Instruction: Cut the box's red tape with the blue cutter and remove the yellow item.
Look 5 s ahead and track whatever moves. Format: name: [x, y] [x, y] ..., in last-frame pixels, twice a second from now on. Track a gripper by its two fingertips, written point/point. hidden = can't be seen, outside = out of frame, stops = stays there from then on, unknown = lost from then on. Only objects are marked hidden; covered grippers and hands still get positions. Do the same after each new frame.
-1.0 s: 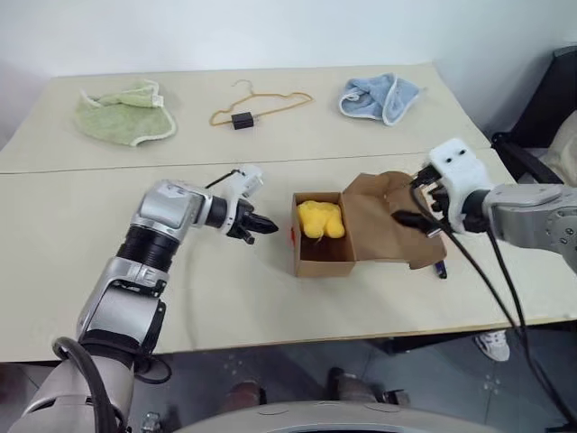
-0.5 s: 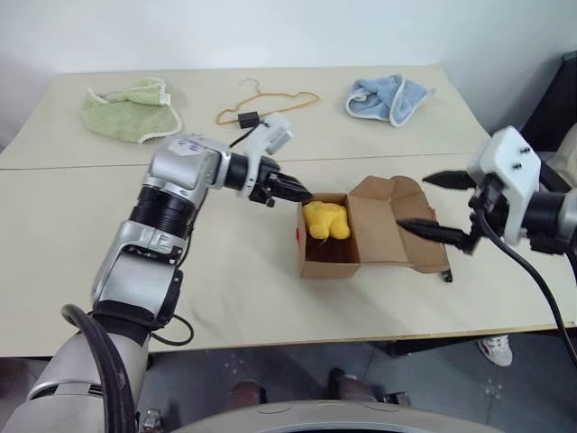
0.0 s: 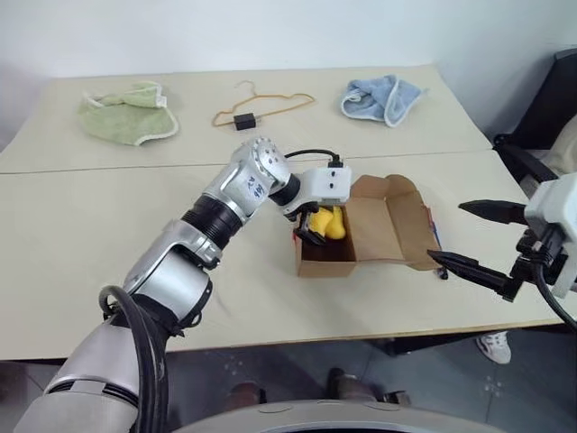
brown cardboard box: [365, 226] [369, 228] [385, 208] [386, 188] [359, 213] [348, 215] [353, 219] [359, 202] [351, 206] [340, 200] [333, 202]
yellow plush toy: [323, 221] [327, 223] [340, 198] [337, 185] [316, 209] [306, 212] [309, 215] [322, 195] [317, 198] [308, 210] [302, 216]
left gripper: [325, 243]/[329, 207] [333, 231]/[332, 222] [351, 190]/[348, 183] [345, 173]/[342, 167] [325, 198]/[321, 192] [315, 202]/[312, 195] [318, 210]/[316, 202] [331, 190]/[329, 182] [326, 187]/[323, 180] [317, 201]/[314, 194] [318, 213]/[314, 194]
right gripper: [426, 252]/[458, 206] [436, 257]/[474, 211] [445, 243]/[482, 196] [440, 224]/[473, 177] [433, 218]/[462, 171] [432, 218]/[460, 171] [429, 220]/[457, 176] [428, 227]/[453, 183] stops

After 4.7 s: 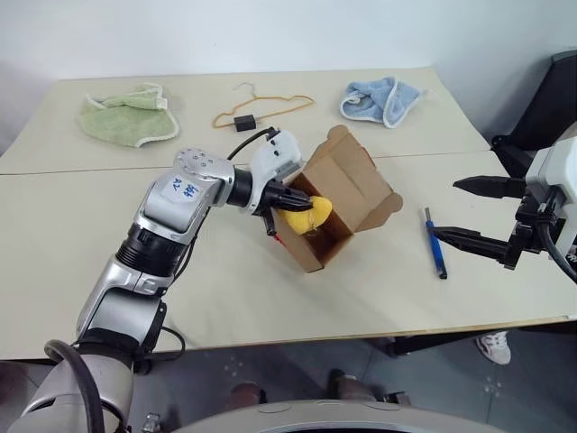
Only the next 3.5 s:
brown cardboard box: [336, 198] [331, 204] [326, 208] [326, 209] [327, 211] [325, 213] [324, 211] [321, 210]
yellow plush toy: [306, 214] [299, 217] [295, 219] [304, 208] [318, 192] [269, 152] [176, 185] [157, 196]
left gripper: [314, 206]/[310, 198] [322, 218]/[316, 191] [313, 226]/[311, 193] [309, 212]/[309, 191] [319, 190]/[316, 178] [270, 149]/[268, 143] [181, 187]/[183, 182] [164, 205]/[167, 199]
right gripper: [430, 231]/[453, 184] [429, 231]/[453, 186] [428, 232]/[452, 188] [427, 234]/[451, 190] [425, 236]/[451, 193] [411, 229]/[434, 185] [391, 211]/[405, 164] [387, 198]/[397, 152]

